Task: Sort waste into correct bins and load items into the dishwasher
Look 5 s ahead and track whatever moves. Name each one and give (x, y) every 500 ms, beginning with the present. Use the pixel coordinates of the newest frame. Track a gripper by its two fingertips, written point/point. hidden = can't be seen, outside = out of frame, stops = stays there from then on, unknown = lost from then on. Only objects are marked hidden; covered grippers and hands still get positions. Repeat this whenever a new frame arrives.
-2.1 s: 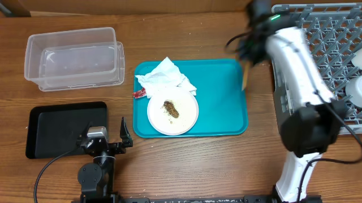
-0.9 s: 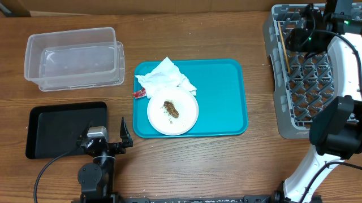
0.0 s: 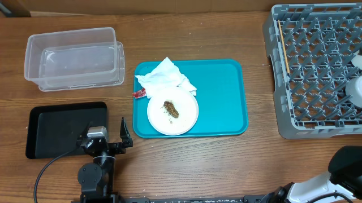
white plate: (173, 111) (173, 111) (173, 111) (173, 111) (173, 111) (173, 110) (173, 110) (173, 110) (174, 108) (170, 103) (147, 98)
brown food scrap: (171, 109) (171, 109) (171, 109) (171, 109) hidden hidden (171, 109) (172, 109) (172, 107) (165, 101) (140, 94)
white rice: (174, 112) (174, 112) (174, 112) (174, 112) (174, 112) (174, 112) (174, 112) (175, 111) (176, 109) (171, 103) (148, 98)
robot's left gripper: (93, 121)/(123, 118) (110, 112)/(135, 117) (118, 107)/(143, 116) (142, 78)/(166, 81) (194, 104)/(220, 113) (193, 104)/(214, 110) (194, 112)/(209, 117) (197, 113)/(204, 115) (199, 112)/(199, 112) (195, 106)/(195, 106) (177, 98)/(177, 98)

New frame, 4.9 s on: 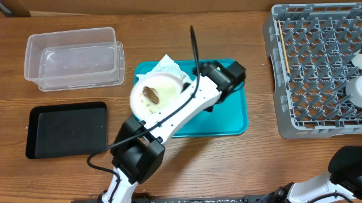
white plate: (158, 100) (105, 90) (72, 101) (73, 104) (79, 106) (80, 108) (72, 108) (62, 106) (61, 102) (67, 100) (155, 78)
brown food scrap: (151, 95) (96, 90) hidden (73, 116) (75, 119) (77, 123) (74, 128) (70, 134) (69, 135) (69, 135) hidden
white rice: (158, 100) (105, 92) (75, 106) (75, 115) (79, 121) (78, 128) (76, 130) (74, 132) stops
robot's left gripper: (184, 101)/(184, 101) (132, 82)/(132, 82) (95, 81)/(95, 80) (88, 79)/(88, 79) (84, 81)/(84, 81) (79, 84)/(79, 84) (67, 86)/(67, 86) (48, 88)/(48, 88) (47, 85)/(47, 85) (57, 82)/(57, 82) (161, 72)/(161, 72)

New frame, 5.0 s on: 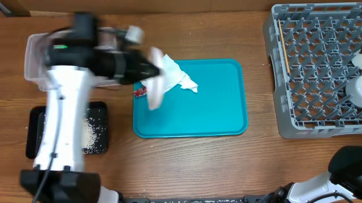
white plate: (155, 78) (219, 93) (219, 96) (219, 100) stops
robot's left gripper: (161, 72)/(161, 72) (238, 102)/(238, 102) (230, 102)/(245, 112) (210, 77)/(229, 86) (166, 60)/(184, 64) (174, 65)/(189, 68) (190, 78)/(204, 77) (188, 78)/(199, 71) (187, 88)/(196, 81) (190, 88)/(191, 87) (193, 75)/(193, 75)

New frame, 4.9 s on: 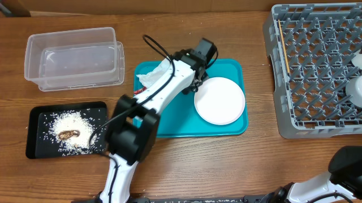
large white napkin: (162, 77) (164, 77) (164, 77) (164, 77) (164, 77) (164, 77) (165, 67) (169, 42) (99, 47) (68, 60) (64, 62)
robot's left gripper: (192, 82)/(192, 82) (193, 58)/(193, 58) (107, 38)/(108, 37) (90, 55)/(106, 31) (174, 65)/(198, 67) (170, 83)/(190, 90) (179, 83)/(179, 83) (171, 36)/(171, 36) (77, 28)/(77, 28) (70, 53)/(87, 30) (139, 55)/(163, 55)

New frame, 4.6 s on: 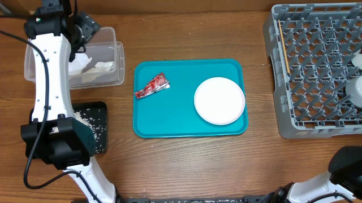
red foil wrapper: (153, 86) (153, 86) (153, 86) (153, 87) (156, 91) hidden (83, 61) stops
robot's left gripper: (80, 50)/(98, 29) (145, 62)/(168, 66) (140, 76)/(158, 84) (144, 87)/(160, 94) (152, 89)/(152, 89) (98, 36)/(99, 36) (78, 60)/(87, 41) (70, 77)/(84, 58) (79, 148)/(103, 123) (86, 173)/(111, 147) (117, 116)/(145, 121)

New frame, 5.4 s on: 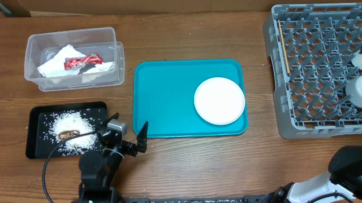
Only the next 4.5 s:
robot's left gripper: (119, 114)/(146, 122) (100, 119)/(130, 120) stops
robot's right gripper: (361, 53)/outside (361, 53)/outside (361, 53)/outside (361, 53)/outside (361, 53)/outside (361, 53)/outside (361, 53)/outside (361, 53)/outside (354, 56)/outside (256, 67)/(279, 82)

